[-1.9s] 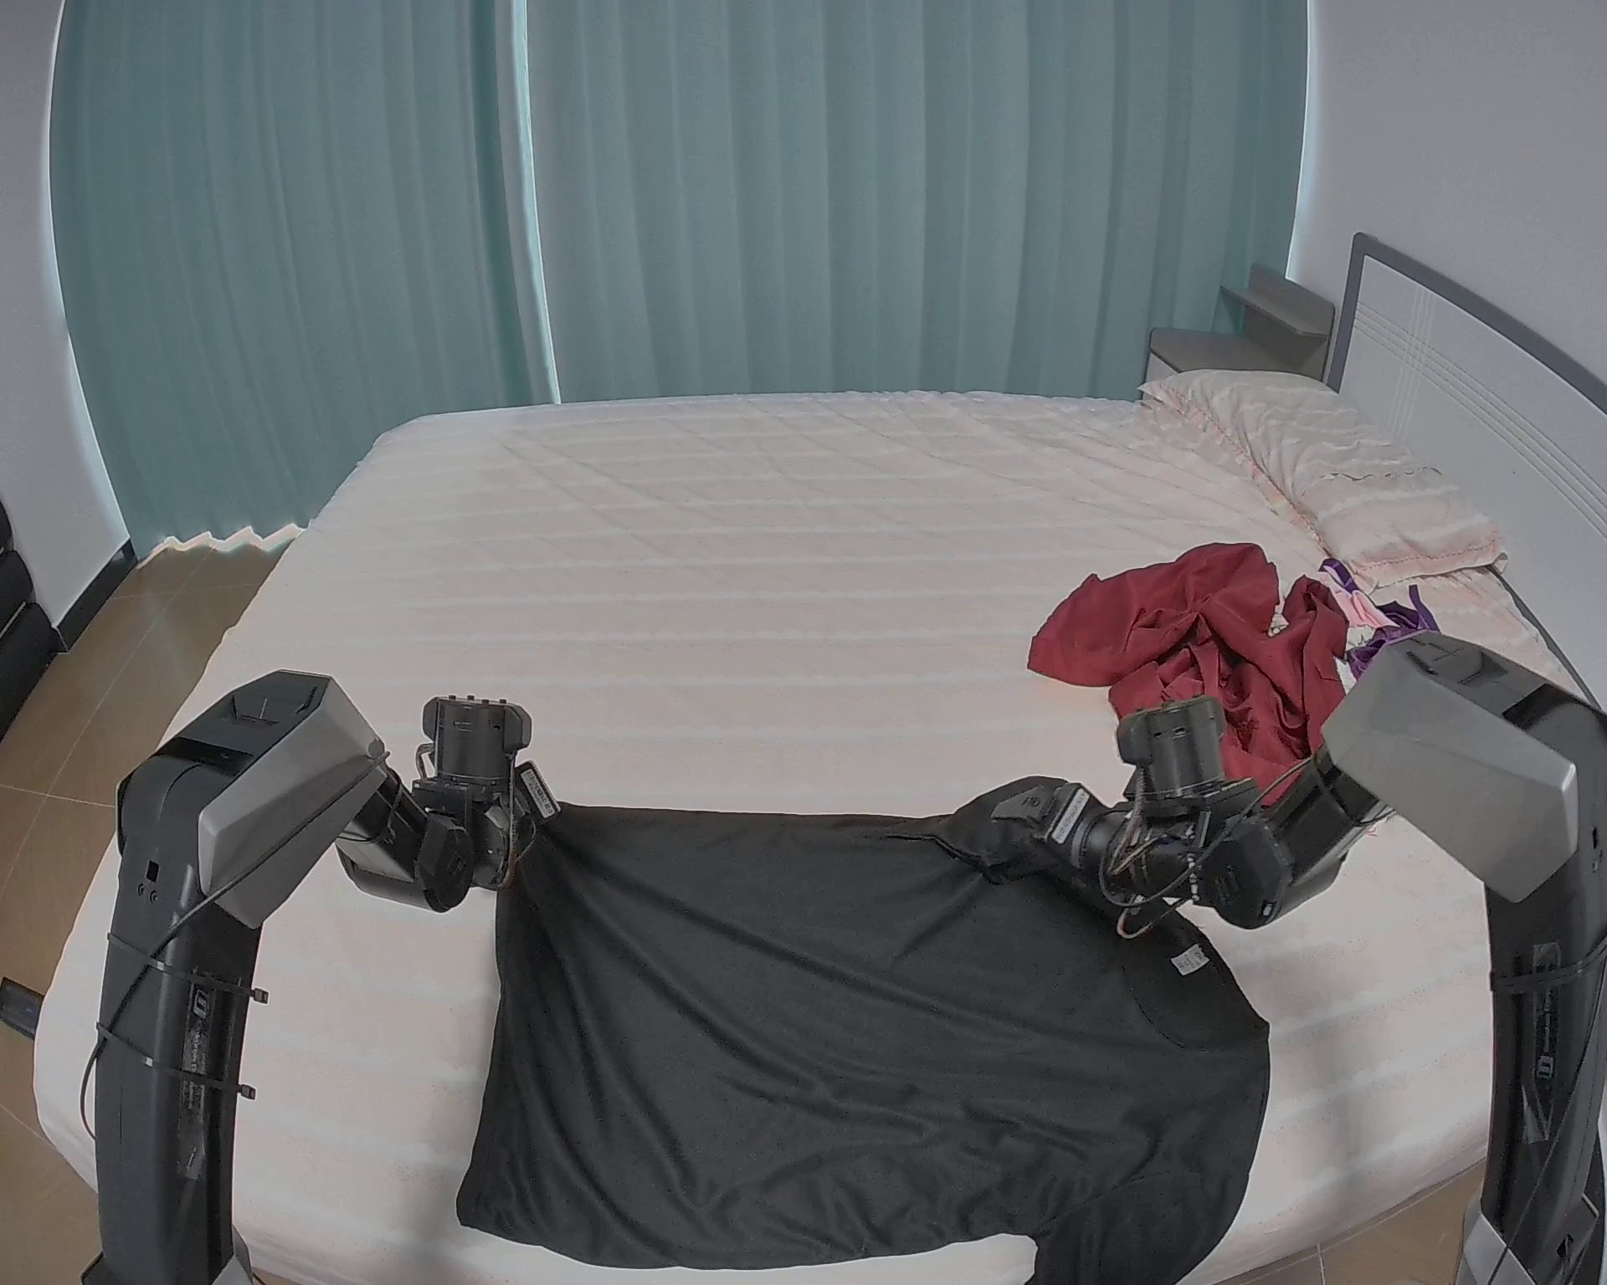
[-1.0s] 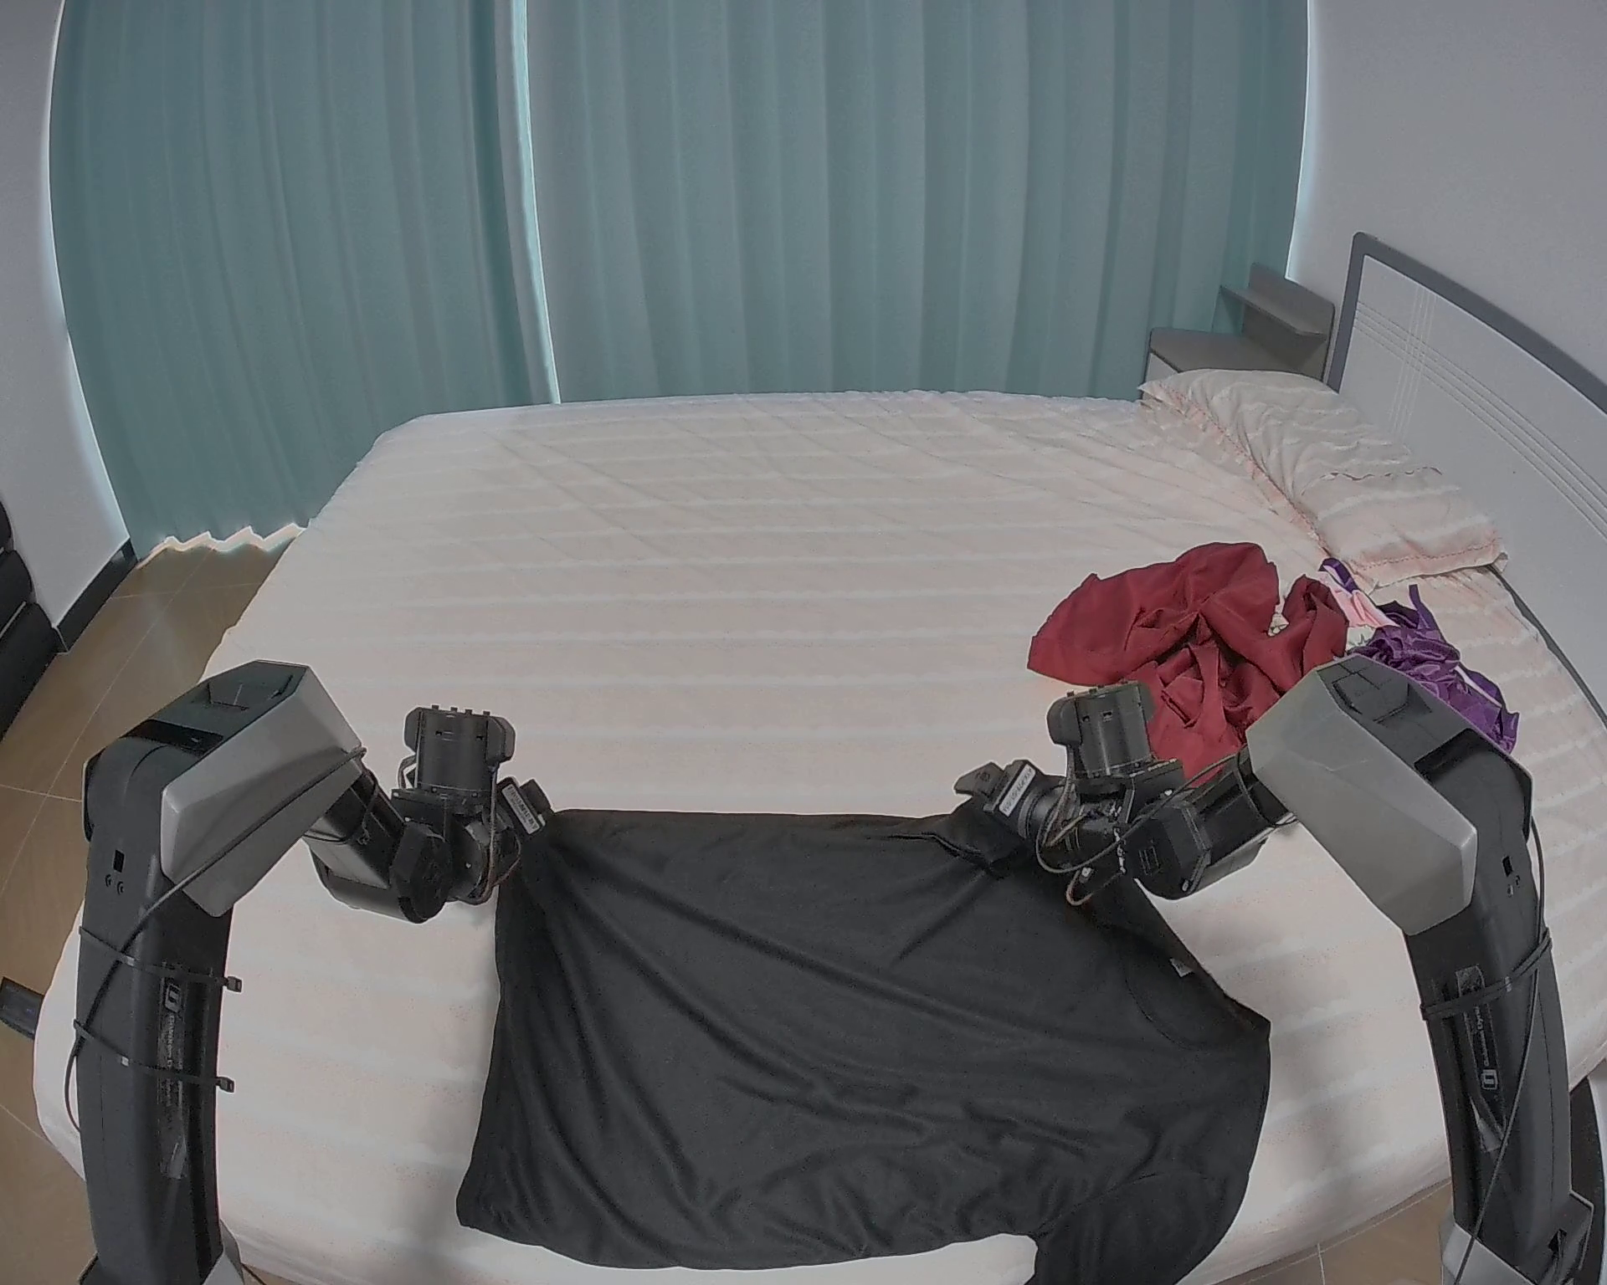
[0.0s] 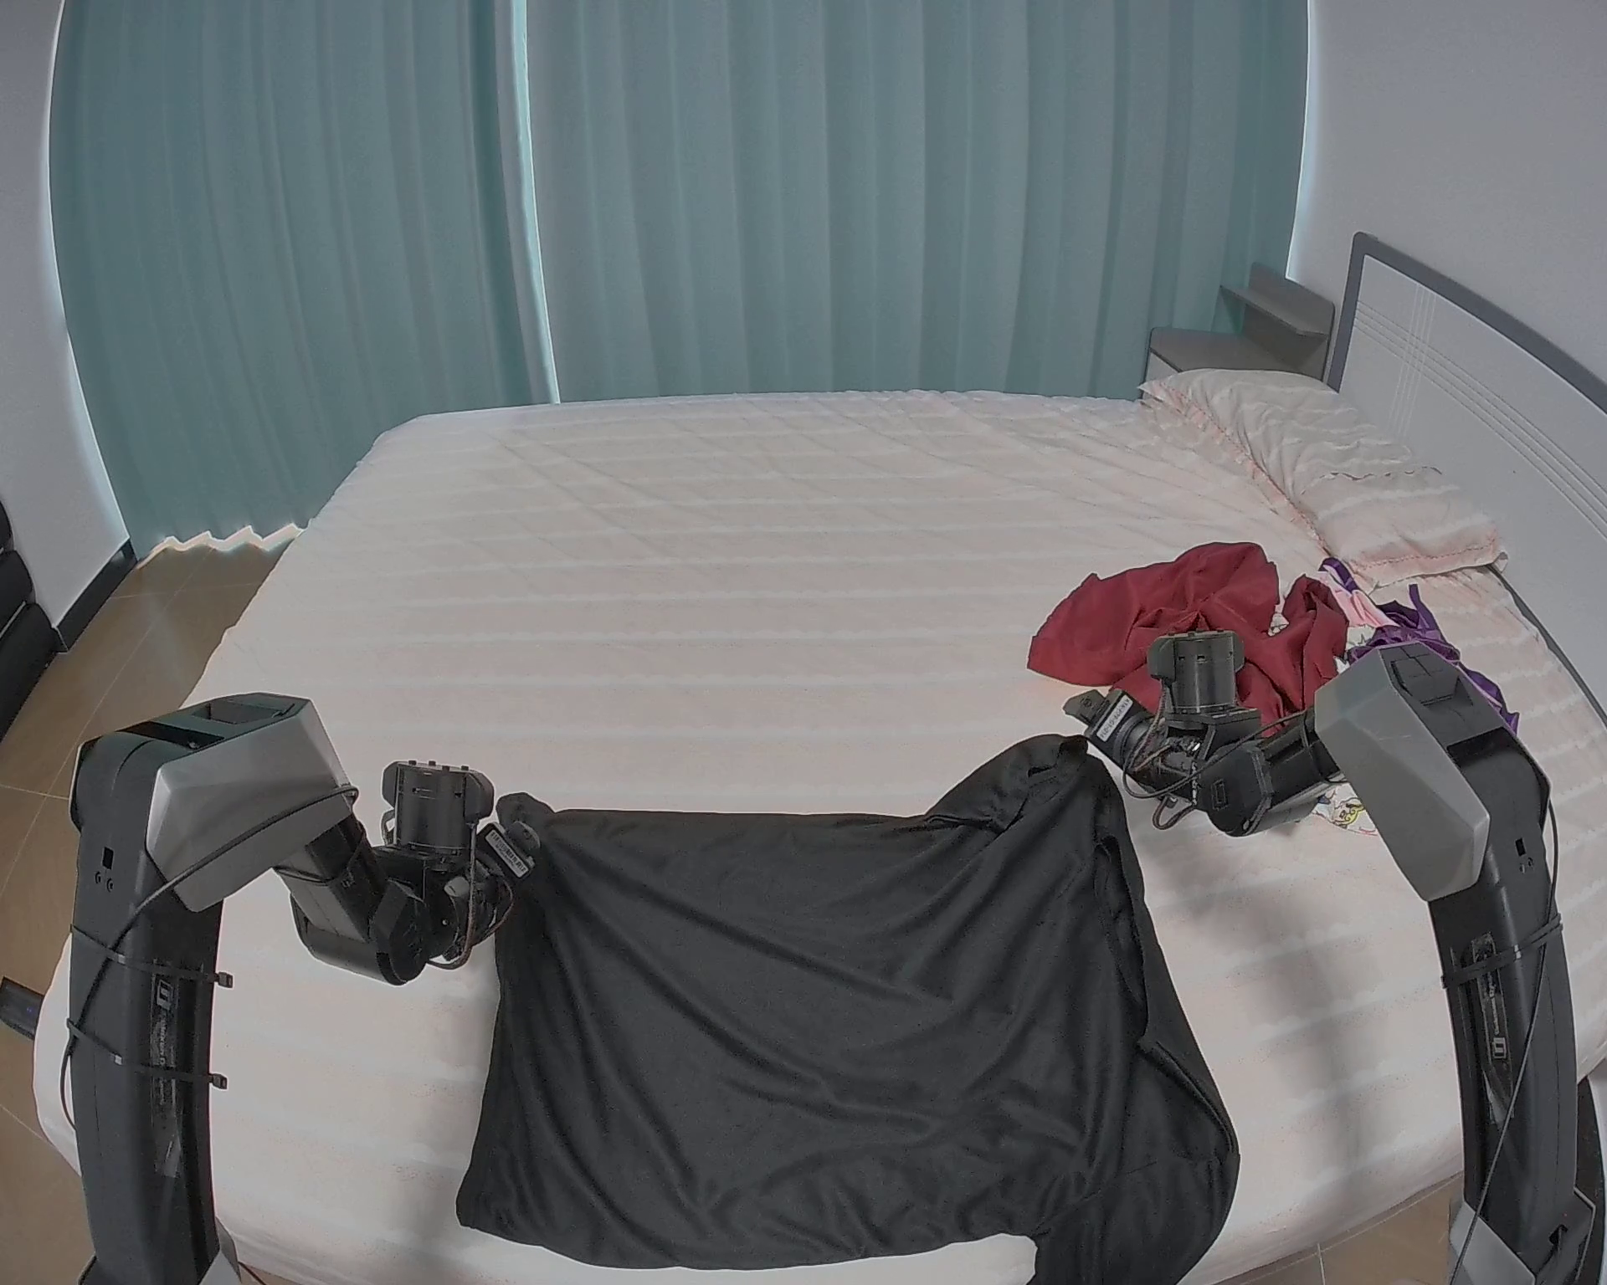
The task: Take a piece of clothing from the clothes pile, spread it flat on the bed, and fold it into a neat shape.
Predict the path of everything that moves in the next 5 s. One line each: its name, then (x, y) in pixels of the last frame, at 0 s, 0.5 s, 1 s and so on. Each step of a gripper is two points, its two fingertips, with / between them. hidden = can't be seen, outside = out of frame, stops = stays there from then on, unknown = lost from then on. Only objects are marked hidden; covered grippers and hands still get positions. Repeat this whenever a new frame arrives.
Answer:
robot's right gripper: (1075, 707)/(1141, 766) (1007, 711)/(1081, 768) (986, 732)/(1053, 780) (1024, 708)/(1028, 712) (1036, 640)/(1047, 647) (1007, 668)/(1086, 714) (1073, 799)/(1157, 829) (1123, 912)/(1213, 909) (1126, 987)/(1217, 956) (1180, 1005)/(1270, 968) (1241, 1001)/(1328, 974)

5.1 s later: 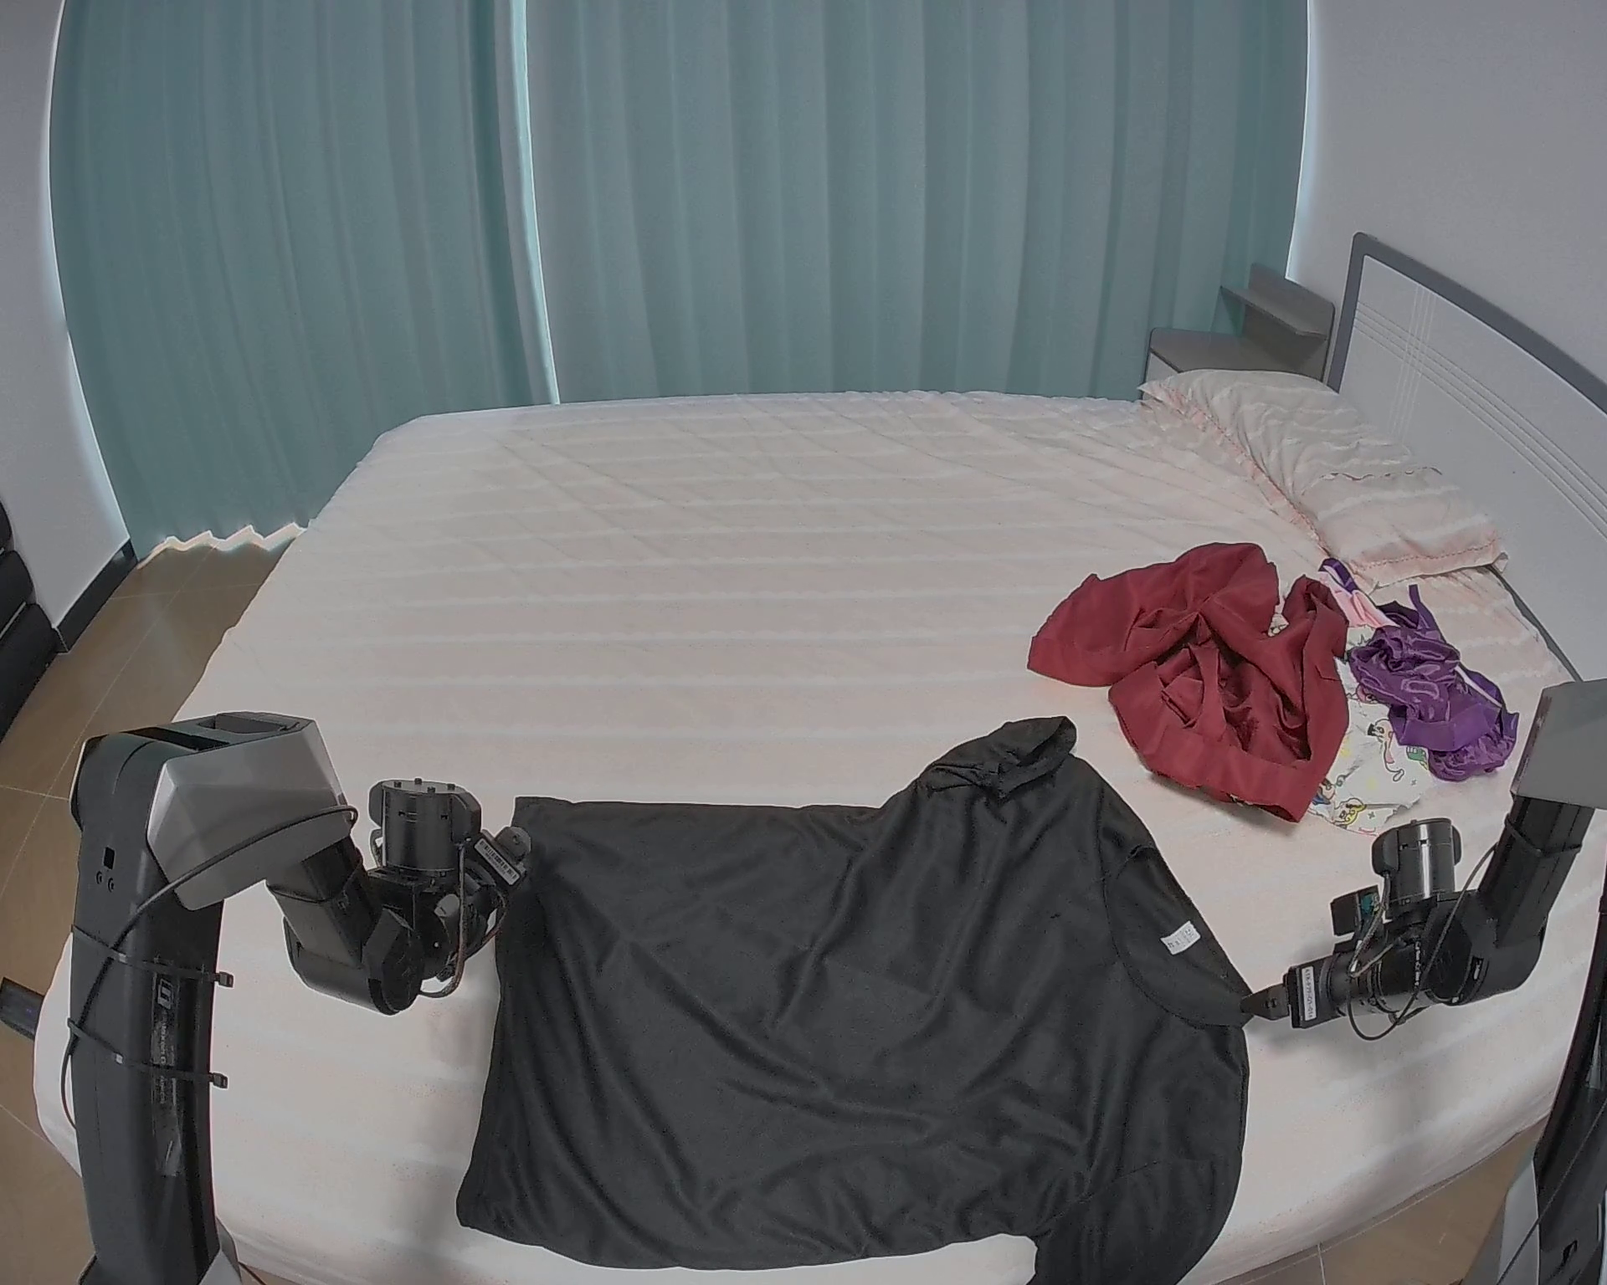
robot's left gripper: (456, 908)/(521, 839) (455, 907)/(521, 839) (458, 880)/(522, 811) (473, 850)/(547, 794) (497, 833)/(575, 789) (532, 806)/(543, 799) (506, 781)/(510, 778) (488, 770)/(493, 767) (446, 825)/(523, 776) (408, 897)/(483, 834) (415, 925)/(485, 855)
robot's right gripper: (1250, 1000)/(1336, 975) (1236, 994)/(1318, 970) (1201, 1008)/(1283, 999) (1193, 1002)/(1276, 1000) (1192, 1032)/(1275, 1026) (1187, 1053)/(1269, 1046) (1188, 1059)/(1270, 1052) (1192, 1044)/(1273, 1046) (1194, 1019)/(1274, 1022) (1154, 965)/(1234, 976) (1044, 812)/(1120, 864)

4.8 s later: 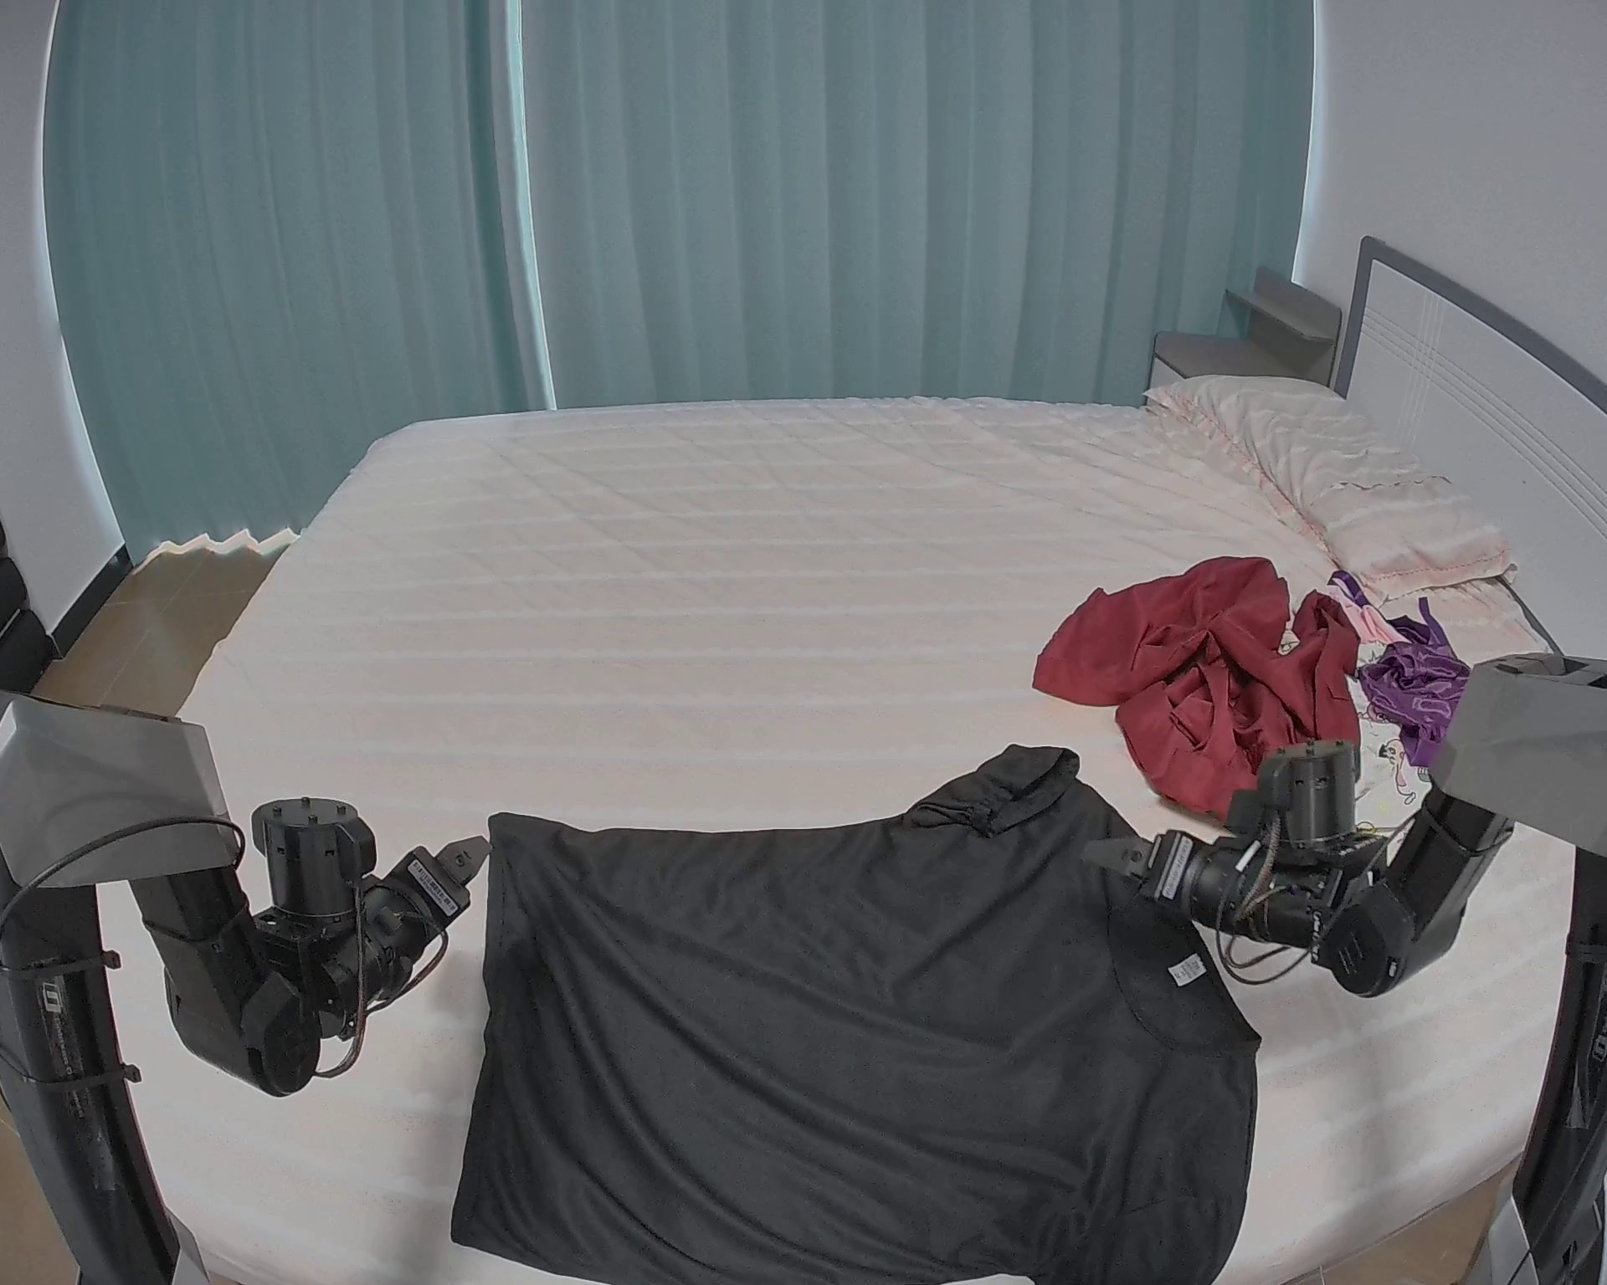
robot's left gripper: (409, 916)/(480, 847) (422, 939)/(491, 870) (431, 957)/(499, 888) (433, 964)/(502, 895) (434, 966)/(503, 897) (435, 963)/(503, 894) (435, 961)/(503, 893) (427, 896)/(501, 835) (457, 840)/(531, 788) (485, 845)/(537, 809) (503, 809)/(507, 806)
robot's right gripper: (1090, 852)/(1170, 888) (994, 797)/(1065, 862) (963, 784)/(1032, 846) (941, 771)/(1010, 832) (929, 764)/(998, 821) (954, 596)/(1011, 658) (991, 678)/(1065, 718) (1030, 739)/(1109, 765) (1037, 763)/(1115, 787) (1033, 772)/(1088, 789) (1088, 777)/(1093, 778)

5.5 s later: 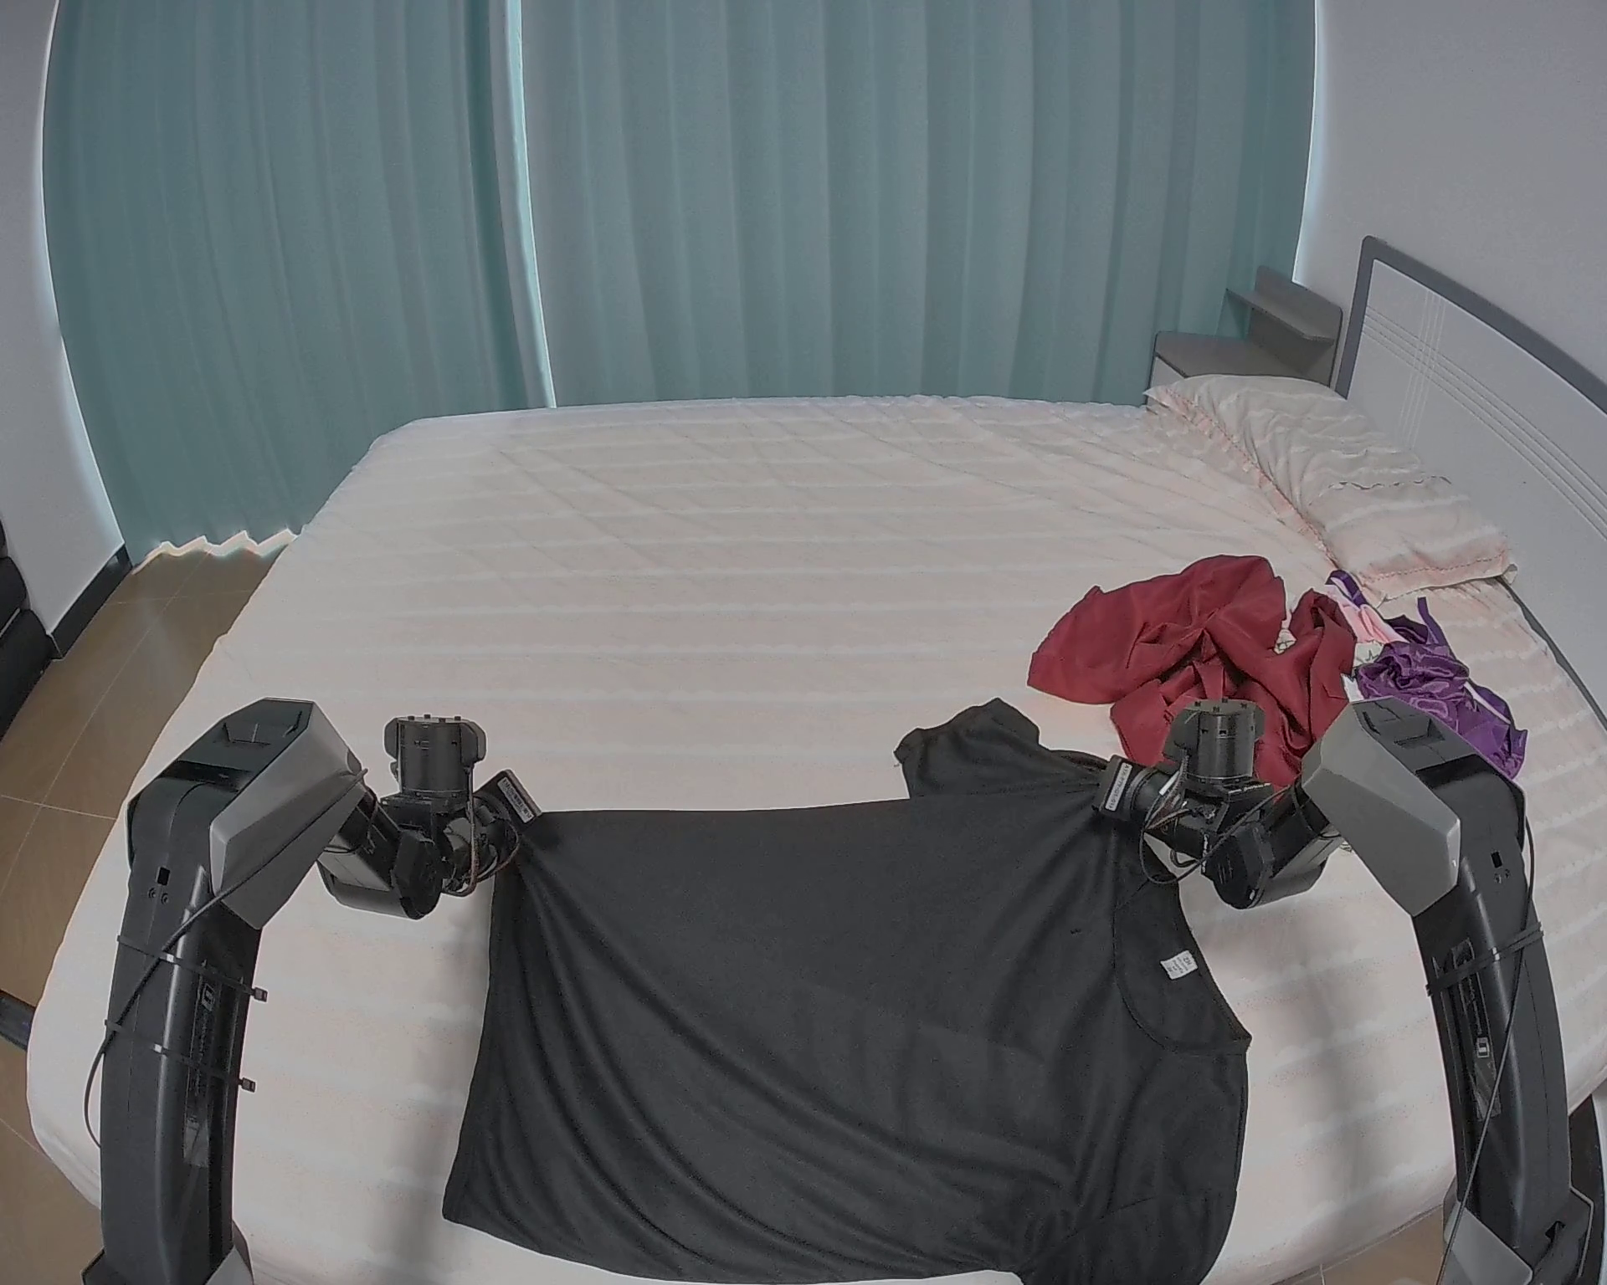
black T-shirt: (859, 1029) (859, 1029) (859, 1029) (861, 968) (861, 936) (860, 922) (859, 908) (849, 919) stops
robot's left gripper: (504, 813)/(508, 810) (473, 844)/(542, 792) (433, 903)/(507, 849) (409, 1048)/(486, 994) (432, 1084)/(520, 1040) (460, 1068)/(548, 1028) (485, 1083)/(491, 1081) (446, 1128)/(452, 1127) stops
robot's right gripper: (1108, 775)/(1113, 776) (1061, 781)/(1137, 805) (1114, 823)/(1193, 851) (1146, 903)/(1223, 945) (1149, 951)/(1222, 994) (1146, 961)/(1219, 1005) (1145, 970)/(1219, 1012) (1153, 1013)/(1232, 1041) (1171, 1015)/(1249, 1041) (1164, 1001)/(1209, 1016) (1173, 945)/(1177, 947)

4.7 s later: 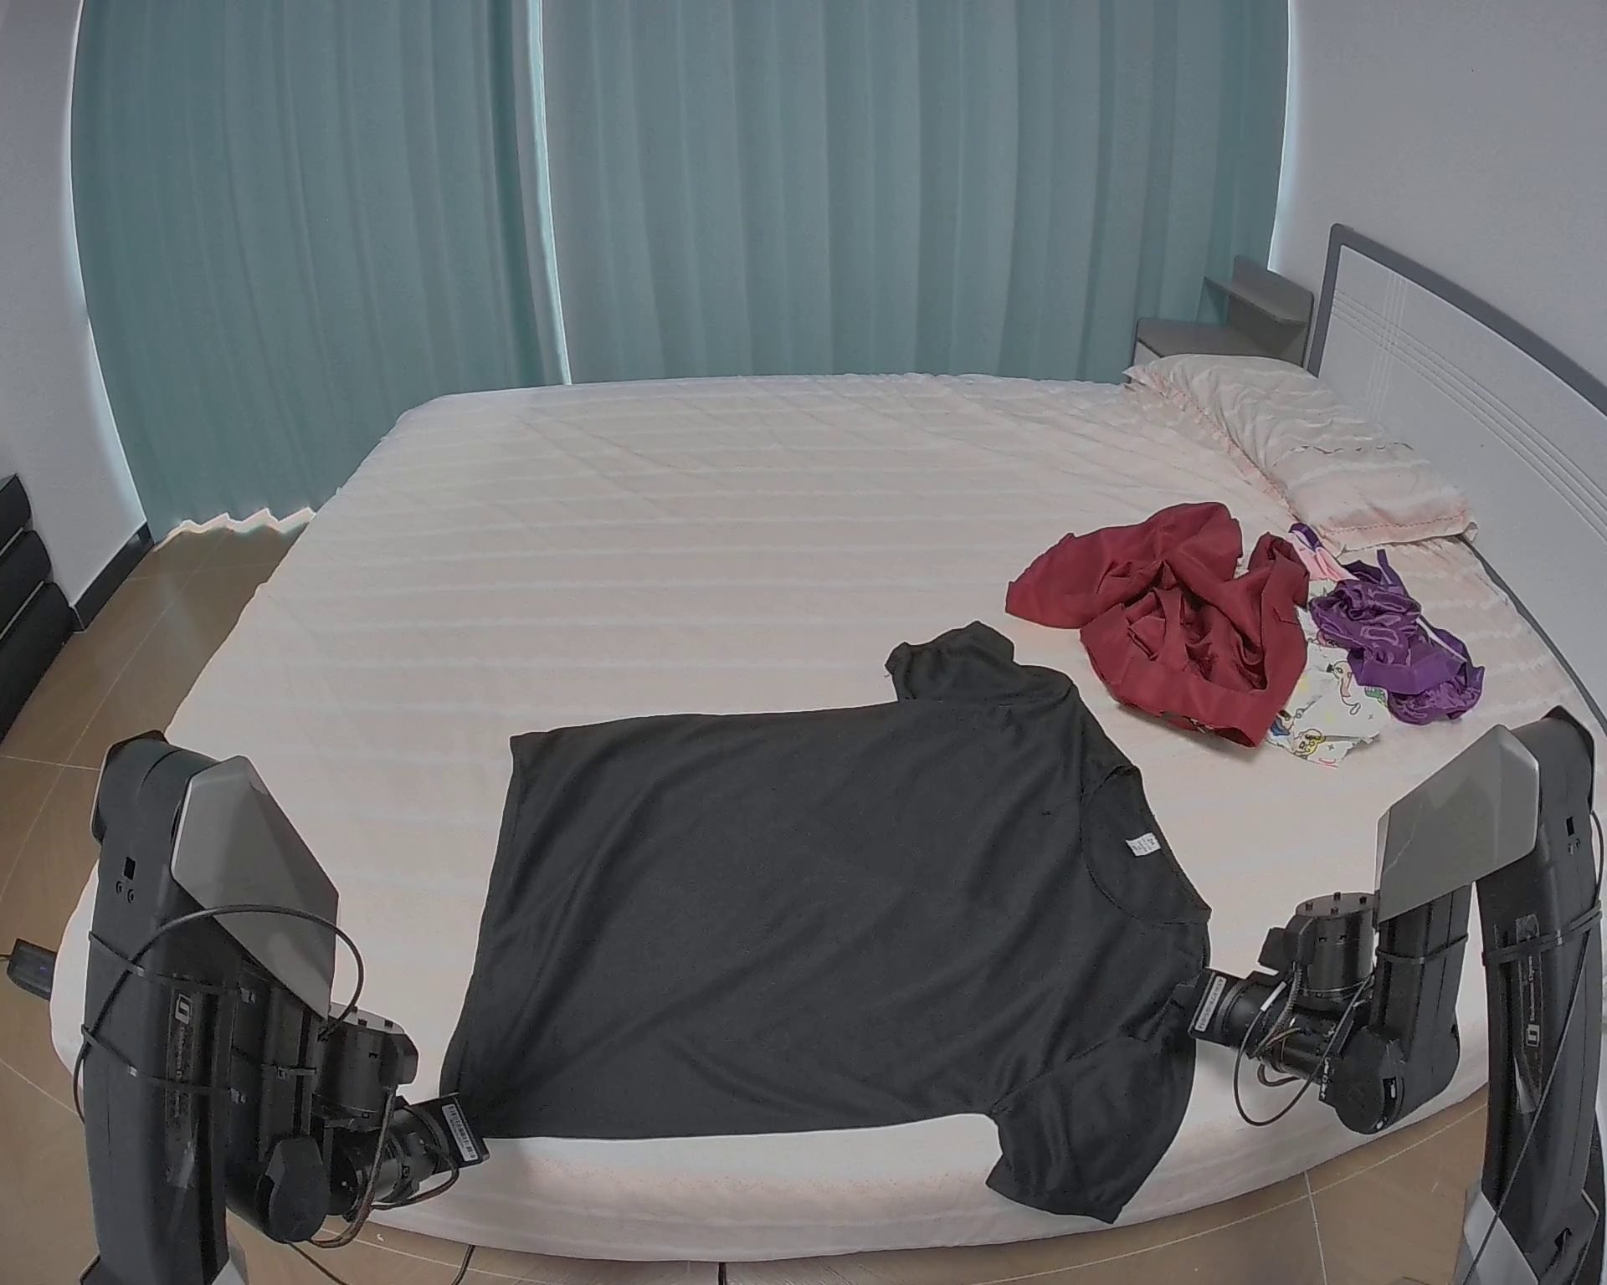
robot's left gripper: (449, 1126)/(455, 1124) (449, 1127)/(455, 1126) (449, 1127)/(454, 1126) (446, 1126)/(452, 1124) (455, 1120)/(460, 1118) (458, 1124)/(463, 1122) (458, 1125)/(463, 1123) (461, 1123)/(466, 1122) (449, 1124)/(455, 1123) (442, 1123)/(448, 1123) (431, 1158)/(438, 1158)
robot's right gripper: (1181, 989)/(1185, 991) (1164, 919)/(1168, 920) (1119, 895)/(1183, 902) (1162, 929)/(1242, 946) (1103, 1095)/(1191, 1097) (1091, 1131)/(1175, 1126) (1159, 1132)/(1164, 1131) (1194, 1142)/(1199, 1141) (1229, 1168)/(1235, 1167) (1252, 1192)/(1258, 1191) (1262, 1210)/(1268, 1208)

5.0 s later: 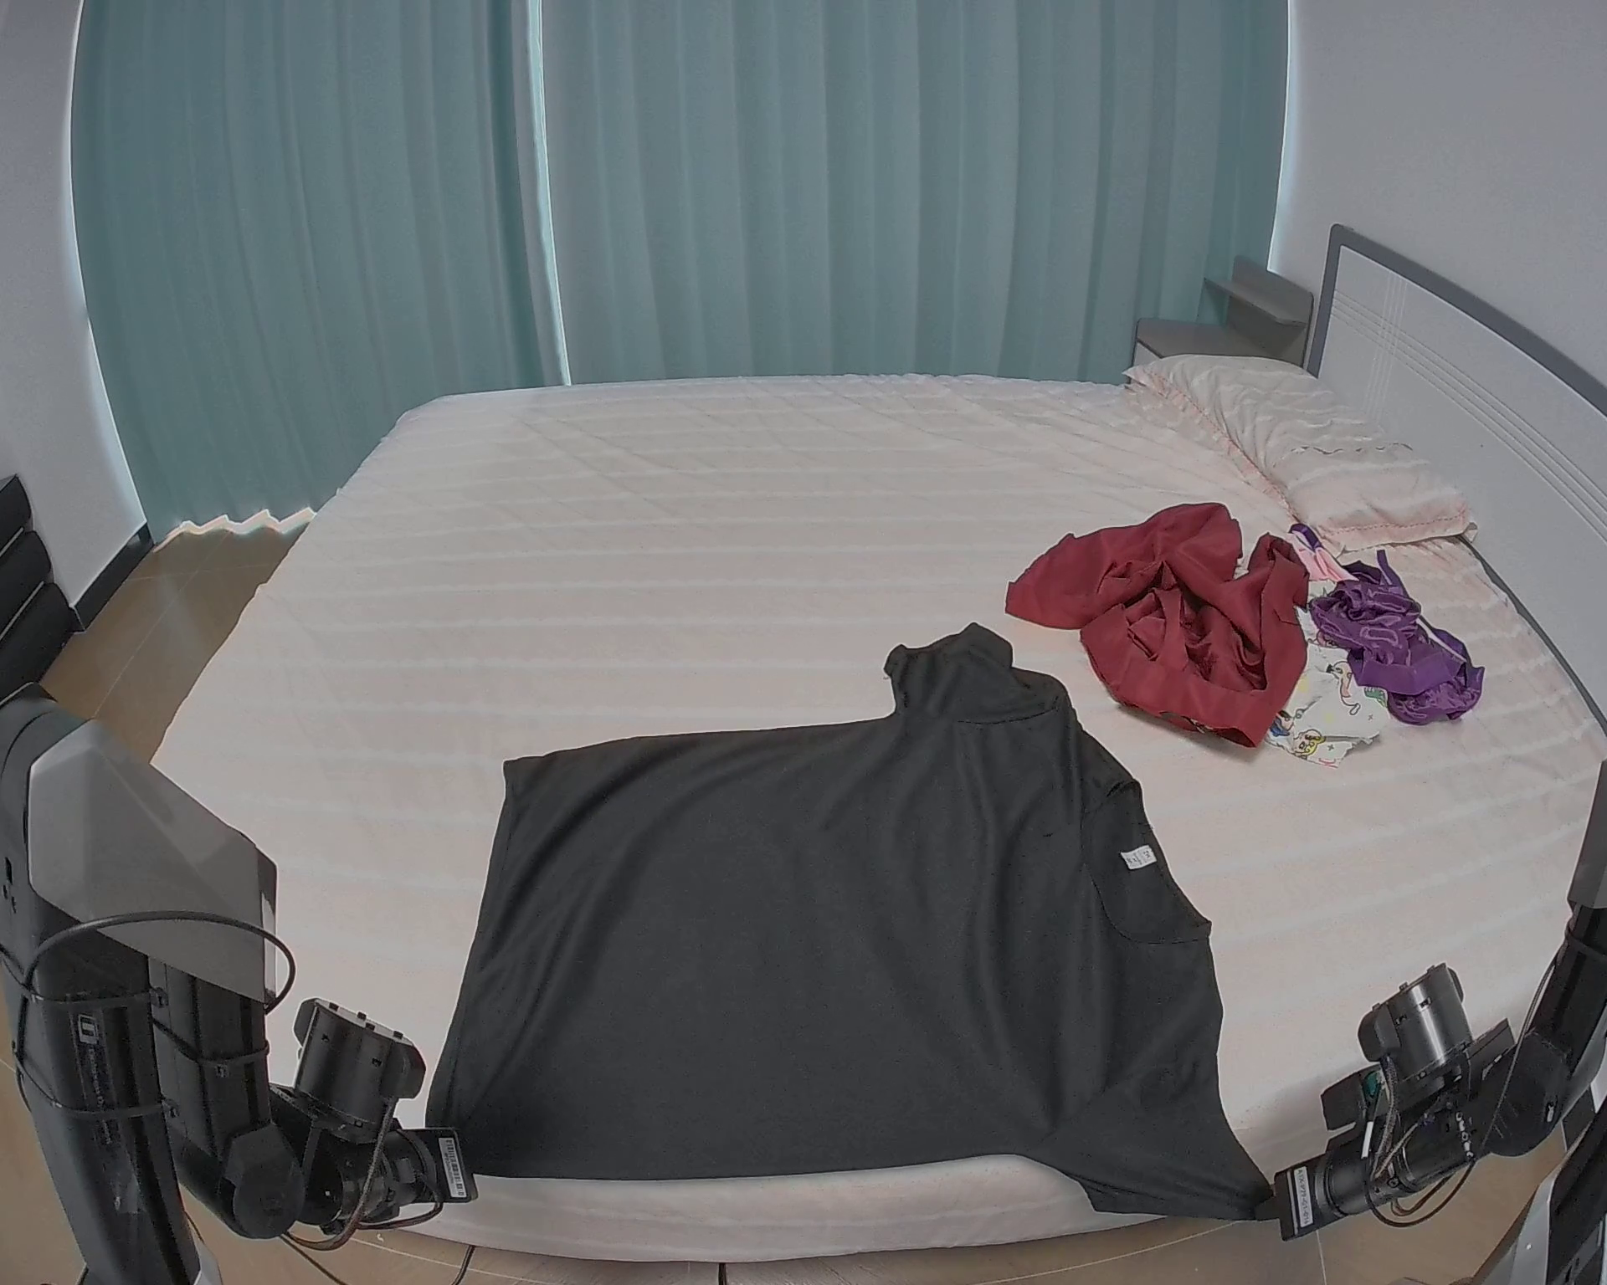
black T-shirt: (849, 949) (845, 974) (840, 977) (839, 954) (837, 929) (836, 918) stops
robot's left gripper: (431, 1158)/(438, 1158) (423, 1199)/(430, 1200) (430, 1186)/(437, 1187) (426, 1103)/(433, 1103) (413, 1012)/(419, 1011) (438, 955)/(444, 953) (454, 949)/(460, 947) (467, 941)/(473, 939) (464, 941)/(470, 939) (418, 963)/(510, 929) (424, 1017)/(502, 957)
robot's right gripper: (1262, 1210)/(1268, 1208) (1273, 1223)/(1278, 1221) (1279, 1192)/(1284, 1190) (1266, 1053)/(1271, 1052) (1253, 916)/(1258, 915) (1234, 872)/(1239, 872) (1216, 850)/(1221, 850) (1173, 836)/(1178, 837) (1150, 844)/(1154, 845) (1098, 827)/(1181, 868) (1050, 807)/(1127, 868)

